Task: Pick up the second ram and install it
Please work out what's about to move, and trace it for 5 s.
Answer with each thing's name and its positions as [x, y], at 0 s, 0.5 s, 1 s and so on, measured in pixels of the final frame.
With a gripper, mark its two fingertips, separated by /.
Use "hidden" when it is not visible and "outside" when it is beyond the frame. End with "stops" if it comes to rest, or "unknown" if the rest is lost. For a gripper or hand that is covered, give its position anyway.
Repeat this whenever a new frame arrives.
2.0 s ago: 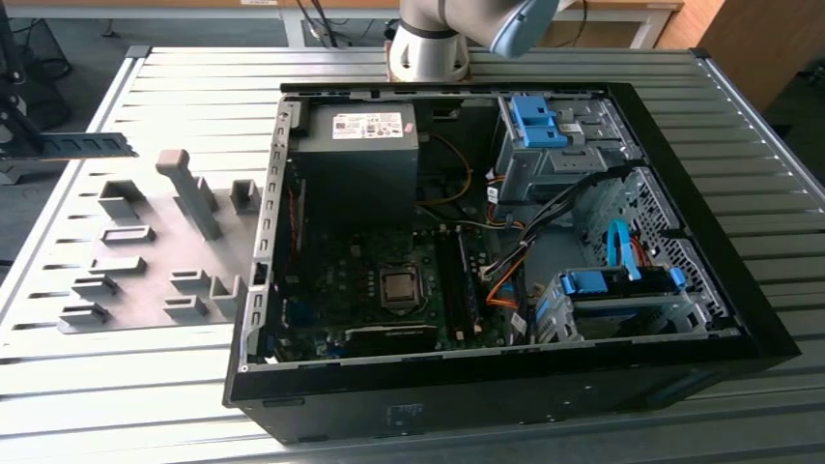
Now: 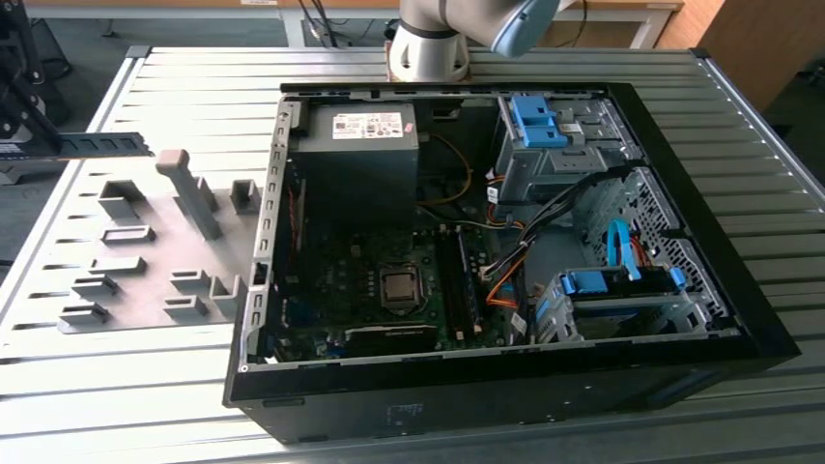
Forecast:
blue RAM stick: [62, 147] [67, 146] [72, 146] [76, 146] [81, 146] [86, 146] [92, 146] [98, 146] [104, 146] [110, 145] [115, 145]
gripper: [51, 152]/[49, 156] [56, 152]/[54, 156] [60, 152]/[59, 156] [65, 152]/[63, 156] [70, 152]/[68, 156] [75, 152]/[74, 156] [81, 152]/[80, 156] [87, 152]/[86, 155] [93, 152]/[92, 155] [99, 152]/[98, 155] [105, 151]/[104, 155]

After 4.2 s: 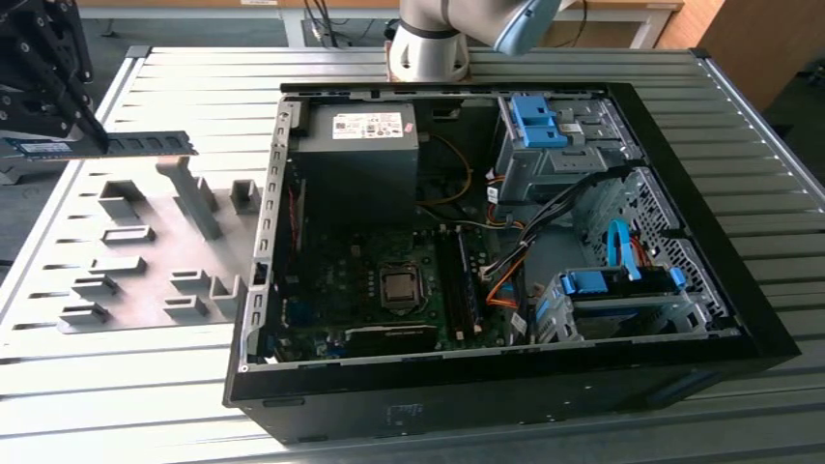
blue RAM stick: [107, 146] [112, 145] [118, 145] [123, 145] [128, 144] [134, 144] [140, 144] [148, 144] [154, 144] [160, 143] [163, 143]
gripper: [96, 152]/[94, 155] [102, 152]/[100, 155] [108, 151]/[106, 155] [113, 151]/[112, 155] [120, 151]/[119, 155] [127, 151]/[125, 155] [133, 151]/[132, 155] [139, 151]/[138, 155] [146, 151]/[145, 155] [152, 151]/[151, 154] [155, 151]/[154, 154]

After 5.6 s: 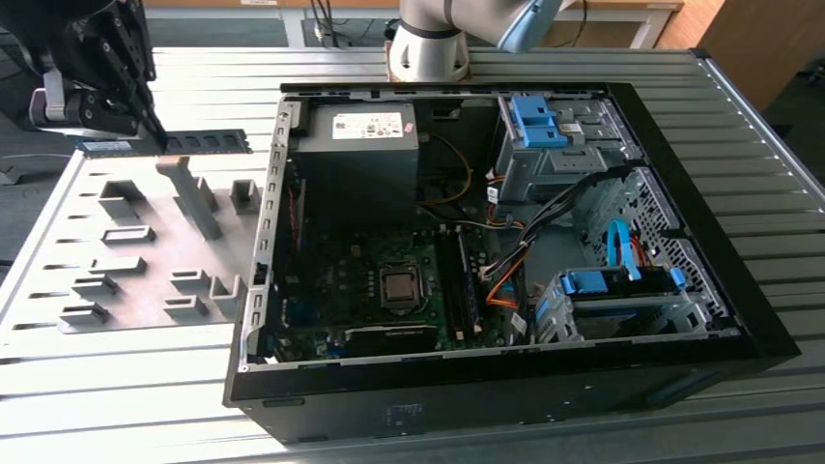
blue RAM stick: [164, 143] [169, 143] [177, 143] [190, 143] [204, 143] [220, 143] [235, 143] [255, 143] [278, 143] stops
gripper: [155, 151]/[154, 154] [157, 151]/[156, 154] [165, 151]/[164, 154] [180, 150]/[179, 154] [195, 150]/[194, 154] [210, 150]/[209, 154] [225, 151]/[225, 154] [241, 151]/[241, 155] [265, 152]/[264, 155] [271, 152]/[271, 156] [272, 152]/[272, 156]

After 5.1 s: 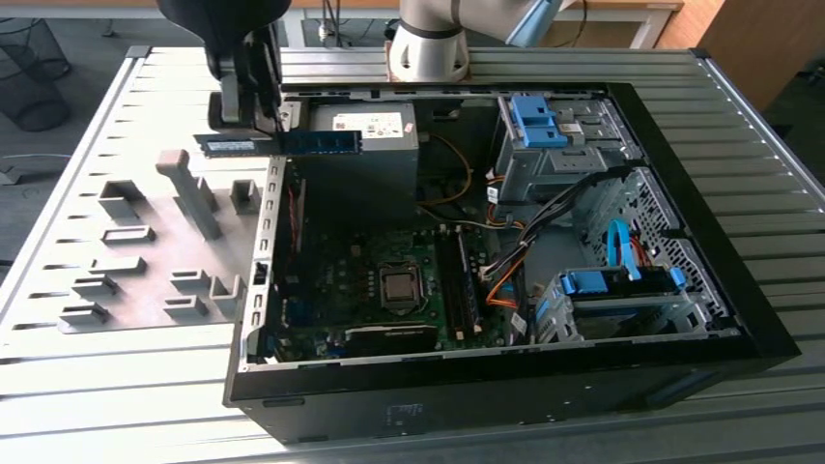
blue RAM stick: [281, 143] [283, 143] [293, 143] [316, 143] [339, 143] [360, 143] [380, 142] [399, 142] [419, 142] [428, 142] [431, 142]
gripper: [272, 152]/[272, 156] [273, 152]/[272, 156] [277, 152]/[276, 156] [298, 152]/[297, 156] [325, 152]/[325, 155] [352, 151]/[351, 155] [378, 151]/[378, 155] [403, 151]/[404, 154] [408, 151]/[408, 154] [421, 151]/[421, 154] [421, 151]/[422, 154]

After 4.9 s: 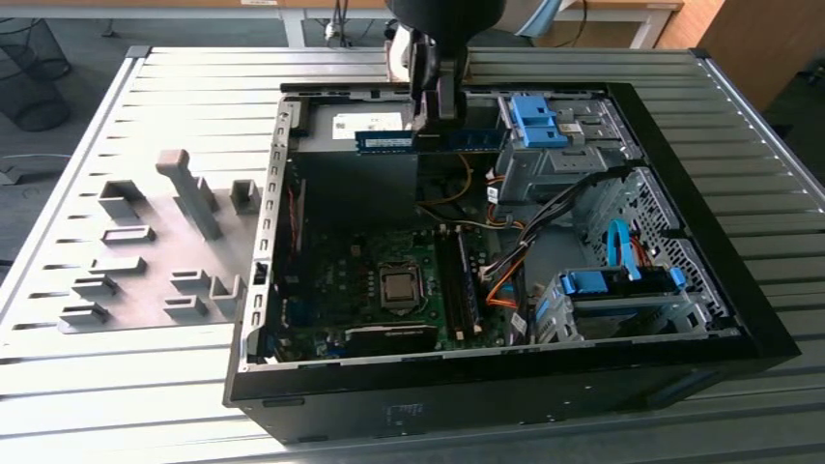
blue RAM stick: [431, 142] [431, 142] [431, 142] [431, 142] [434, 143] [436, 145] [437, 147] [439, 150] [440, 152] stops

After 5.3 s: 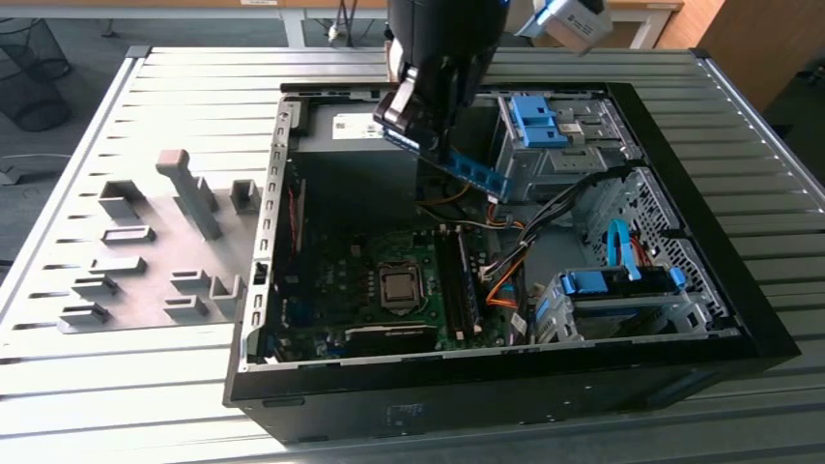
blue RAM stick: [443, 159] [443, 160] [443, 162] [443, 164] [443, 166] [443, 169] [443, 172] [442, 174] [440, 176] stops

